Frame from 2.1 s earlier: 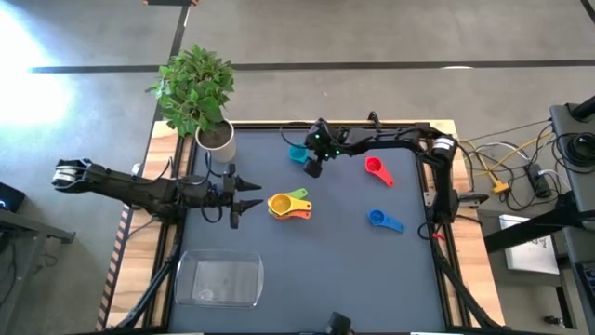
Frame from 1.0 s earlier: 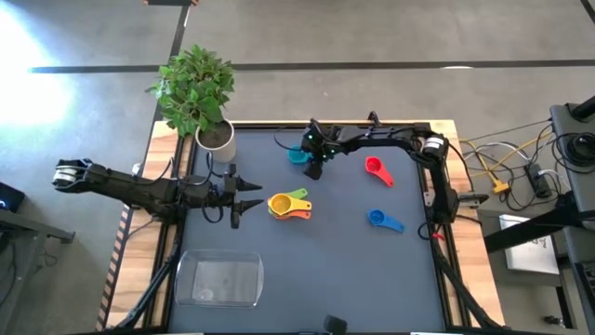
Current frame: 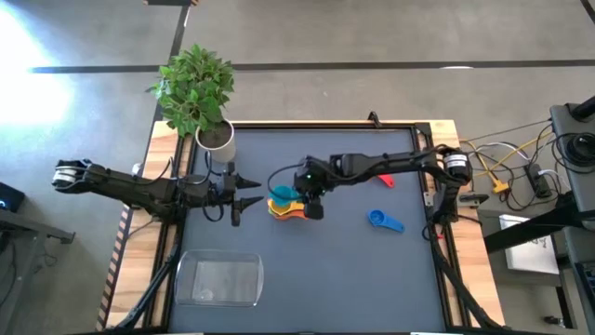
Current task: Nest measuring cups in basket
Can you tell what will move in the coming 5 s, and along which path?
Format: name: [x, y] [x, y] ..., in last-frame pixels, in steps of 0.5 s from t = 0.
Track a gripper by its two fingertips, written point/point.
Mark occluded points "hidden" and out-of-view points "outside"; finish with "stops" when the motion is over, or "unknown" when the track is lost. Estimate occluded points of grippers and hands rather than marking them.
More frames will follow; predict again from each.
red measuring cup: [377, 170] [377, 170] [377, 170] [377, 170] [377, 169] [376, 167] [349, 167] [333, 193] [342, 205] [341, 205] [337, 204]
robot's right gripper: [297, 199]/[297, 191] [298, 205]/[297, 195] [331, 192]/[334, 182] [369, 181]/[377, 172] [377, 176]/[390, 165] [376, 173]/[382, 167] [357, 166]/[361, 162] [328, 172]/[328, 172] [325, 182]/[325, 182] [345, 195]/[349, 190] [343, 198]/[346, 194]

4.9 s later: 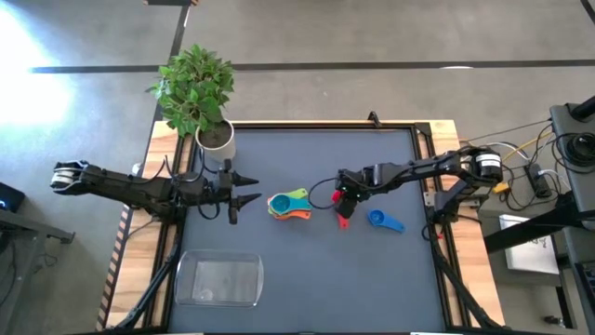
red measuring cup: [341, 205] [320, 199] [301, 198] [289, 201] stops
robot's left gripper: [260, 183]/[262, 193] [258, 180]/[261, 190] [249, 177]/[250, 183] [248, 187]/[248, 192] [248, 186]/[247, 191] [249, 187]/[248, 192] [250, 187]/[249, 192] [252, 175]/[253, 179] [255, 179]/[255, 184] stops
robot's right gripper: [342, 199]/[347, 193] [328, 187]/[328, 187] [292, 185]/[292, 185] [283, 190]/[283, 190] [281, 196]/[280, 193] [317, 200]/[316, 191] [358, 213]/[361, 205] [374, 209]/[378, 201] [371, 208]/[376, 200] [371, 208]/[376, 201] [372, 217]/[378, 204]

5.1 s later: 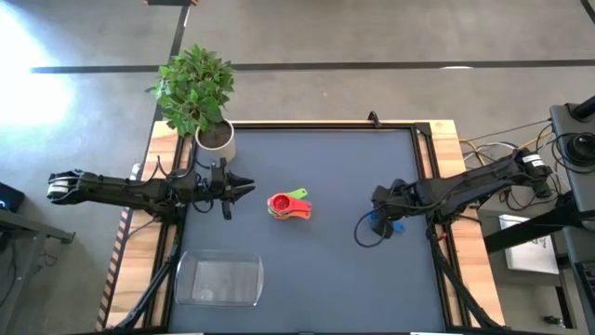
blue measuring cup: [384, 221] [384, 219] [385, 217] [384, 215] [377, 214] [349, 205] [302, 213] [287, 205] stops
robot's right gripper: [374, 218]/[380, 205] [386, 227]/[393, 211] [386, 229]/[394, 214] [387, 228]/[393, 213] [383, 223]/[386, 216] [352, 214]/[354, 207] [308, 219]/[308, 211] [294, 209]/[293, 201] [294, 209]/[293, 199] [295, 212]/[295, 195] [294, 218]/[294, 198]

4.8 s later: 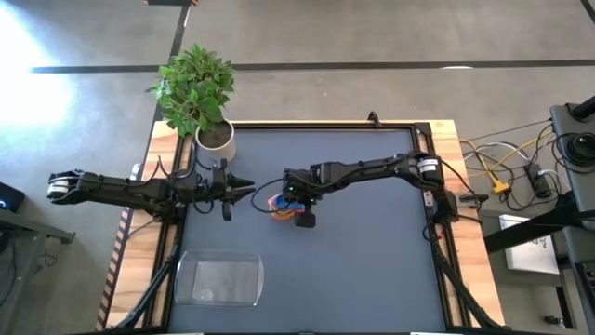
robot's left gripper: [255, 184]/[256, 189] [255, 184]/[256, 189] [256, 185]/[256, 189] [259, 194]/[260, 198] [266, 199]/[266, 203] [275, 199]/[275, 203] [292, 202]/[292, 206] [289, 206]/[291, 210] [281, 215]/[282, 219] [276, 216]/[277, 220] [275, 208]/[276, 212]
robot's right gripper: [295, 217]/[296, 196] [293, 219]/[293, 198] [294, 216]/[294, 194] [302, 208]/[303, 185] [302, 208]/[302, 185] [312, 200]/[313, 179] [311, 200]/[312, 181] [321, 201]/[322, 181] [312, 203]/[312, 183] [300, 214]/[297, 195] [294, 217]/[289, 197]

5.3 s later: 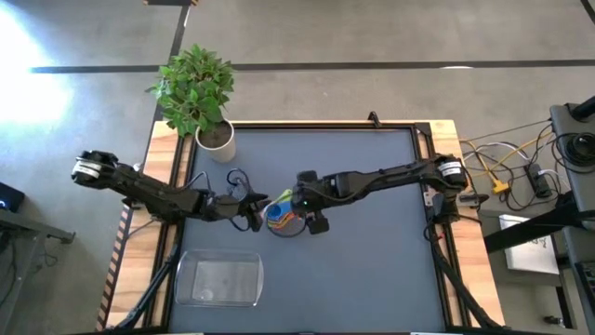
robot's left gripper: [270, 198]/[272, 202] [272, 188]/[275, 191] [274, 192]/[277, 194] [280, 192]/[280, 193] [286, 200]/[286, 201] [285, 200]/[285, 201] [272, 197]/[273, 197] [271, 202]/[271, 202] stops
robot's right gripper: [301, 215]/[297, 196] [308, 227]/[306, 221] [307, 219]/[307, 219] [299, 219]/[299, 219] [297, 210]/[297, 210] [302, 211]/[302, 211] [302, 208]/[301, 204] [297, 204]/[292, 187] [296, 214]/[288, 196] stops

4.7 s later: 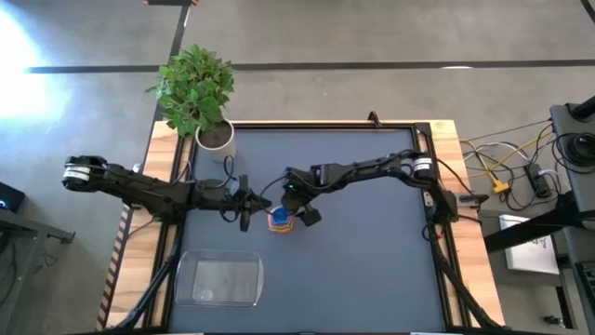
yellow measuring cup: [284, 216] [282, 218] [280, 220] [279, 221] [277, 222] [276, 217] [277, 207] stops
robot's left gripper: [272, 204]/[272, 204] [272, 206]/[272, 206] [271, 205]/[271, 206] [266, 203]/[266, 204] [257, 199]/[257, 200] [256, 200]/[256, 200] [257, 200]/[257, 200] [262, 200]/[262, 200] [269, 200]/[269, 203] [279, 197]/[282, 210] [289, 193]/[293, 208]
robot's right gripper: [293, 214]/[285, 198] [298, 212]/[294, 204] [297, 213]/[294, 208] [293, 219]/[290, 213] [289, 224]/[286, 218] [288, 214]/[286, 208] [291, 208]/[289, 202] [288, 206]/[287, 197] [297, 209]/[295, 195] [316, 196]/[316, 182] [334, 193]/[335, 180]

